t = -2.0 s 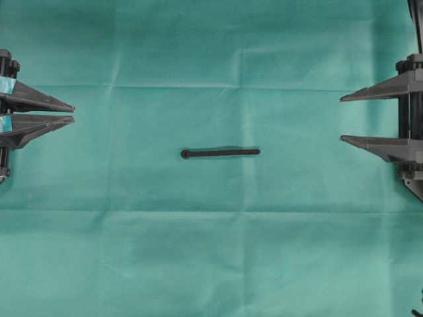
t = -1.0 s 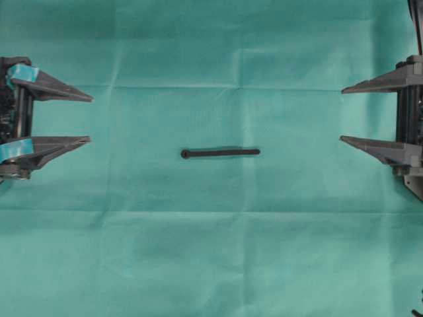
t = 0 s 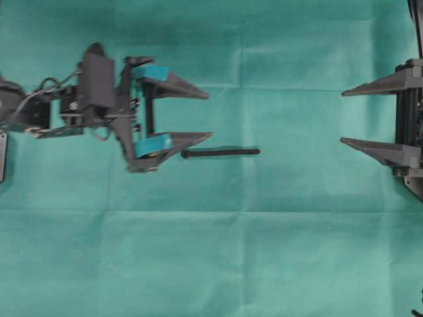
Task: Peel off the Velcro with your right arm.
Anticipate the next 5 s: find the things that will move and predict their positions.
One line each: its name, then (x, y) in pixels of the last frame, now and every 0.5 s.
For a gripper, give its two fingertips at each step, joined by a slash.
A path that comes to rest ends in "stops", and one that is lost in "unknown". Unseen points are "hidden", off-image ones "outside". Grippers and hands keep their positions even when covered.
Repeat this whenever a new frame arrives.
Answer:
black Velcro strap: (220, 153) (220, 153) (220, 153) (220, 153) (220, 153) (219, 152) (219, 146) (221, 135) (219, 127) (216, 122) (211, 116)
robot's left gripper: (214, 92)/(216, 143) (236, 93)/(239, 142) (234, 114)/(237, 158) (229, 127)/(231, 168) (229, 136)/(232, 173) (230, 143)/(232, 170) (229, 152)/(229, 156) (229, 136)/(230, 141) (226, 132)/(227, 137) (219, 114)/(220, 117) (209, 108)/(210, 111)
robot's right gripper: (349, 140)/(348, 96) (352, 141)/(351, 97) (356, 142)/(355, 97) (356, 141)/(355, 97) (356, 142)/(356, 97) (356, 142)/(355, 97) (356, 142)/(355, 98) (360, 144)/(360, 96) (342, 146)/(343, 98) (319, 138)/(322, 92) (301, 125)/(304, 81)

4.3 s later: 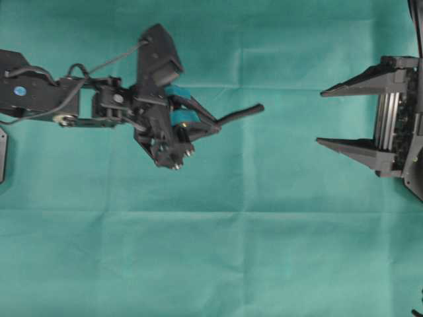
black Velcro strap: (218, 124) (213, 118) (207, 113) (203, 109) (201, 110) (199, 107) stops
robot's left gripper: (225, 126)/(226, 130) (209, 108)/(210, 111) (209, 108)/(210, 111) (207, 109)/(208, 112) (205, 110)/(207, 113) (204, 105)/(205, 107) stops
robot's right gripper: (325, 142)/(327, 95) (307, 125)/(311, 81) (284, 122)/(287, 79) (258, 117)/(260, 74) (246, 117)/(247, 75) (246, 117)/(247, 75) (246, 102)/(247, 84) (247, 95)/(248, 82) (244, 94)/(245, 81) (243, 94)/(243, 81) (240, 95)/(241, 83)

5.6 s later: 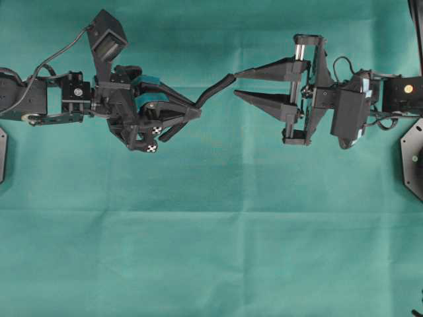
robot's right gripper: (240, 90)/(241, 85) (241, 93)/(242, 89) (241, 94)/(242, 89) (238, 93)/(239, 88) (234, 91)/(235, 87) (235, 87)/(235, 87) (234, 93)/(234, 93) (231, 106)/(231, 106) (225, 115)/(225, 115) (219, 124)/(219, 124) (216, 135)/(216, 135)

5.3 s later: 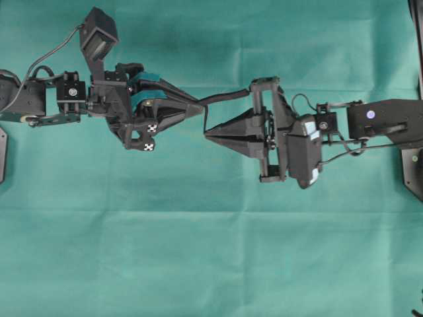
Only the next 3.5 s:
black Velcro strap: (202, 111) (202, 115) (201, 118) (200, 122) (200, 121) (198, 122) (190, 125) (183, 125)
robot's left gripper: (204, 100)/(205, 103) (203, 102)/(204, 105) (203, 104)/(204, 107) (203, 100)/(204, 103) (203, 100)/(204, 103) (196, 107)/(197, 110) (181, 115)/(182, 118) (175, 120)/(176, 123)
robot's right gripper: (212, 139)/(212, 139) (208, 152)/(208, 152) (210, 163)/(210, 163) (218, 186)/(218, 186) (218, 179)/(218, 179) (226, 183)/(220, 164) (245, 173)/(240, 155) (251, 160)/(247, 142)

